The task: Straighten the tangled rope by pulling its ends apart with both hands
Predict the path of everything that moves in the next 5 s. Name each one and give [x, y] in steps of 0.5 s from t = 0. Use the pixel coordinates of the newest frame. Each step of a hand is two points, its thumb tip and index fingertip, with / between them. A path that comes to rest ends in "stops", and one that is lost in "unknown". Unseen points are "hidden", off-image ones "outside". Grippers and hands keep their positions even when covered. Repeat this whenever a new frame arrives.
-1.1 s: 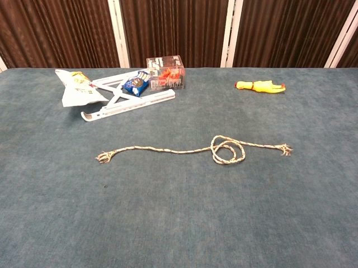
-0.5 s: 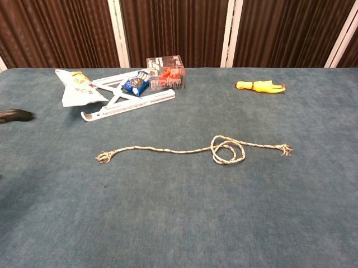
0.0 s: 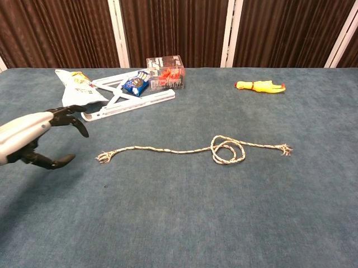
left robot hand: [74, 156]/[87, 136] [96, 158]/[105, 141] [107, 162]/[114, 148] [109, 160]/[109, 153] [104, 154]/[105, 149] [98, 147]/[99, 142] [90, 141]/[91, 136] [90, 139]/[91, 134] [90, 140]/[91, 136] [89, 139]/[90, 135] [86, 137]/[88, 132]
right robot hand: outside [357, 165]/[337, 107] [357, 165]/[340, 106] [357, 165]/[345, 105] [356, 167]/[337, 106] [336, 169]/[297, 111] [286, 154]/[271, 130] [285, 149]/[278, 137] [285, 150]/[281, 145] [288, 151]/[286, 147] [292, 149]/[295, 145]

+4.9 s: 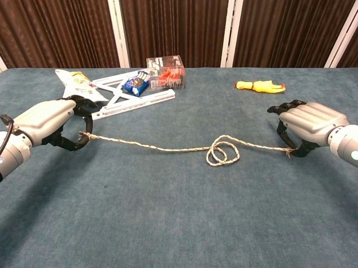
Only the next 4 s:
beige braided rope: [197, 149] [195, 148] [194, 144] [193, 139] [197, 135] [200, 141] [203, 146] stops
left robot hand: [88, 138]/[89, 133] [81, 132]/[82, 127] [59, 123]/[61, 119] [27, 119]/[30, 114] [20, 127]/[22, 122] [22, 136]/[25, 131] [29, 140]/[41, 116] [23, 144]/[36, 107] outside
right robot hand: [291, 152]/[294, 148] [294, 136]/[300, 133] [321, 123]/[326, 119] [357, 111]/[357, 103] outside outside outside outside outside

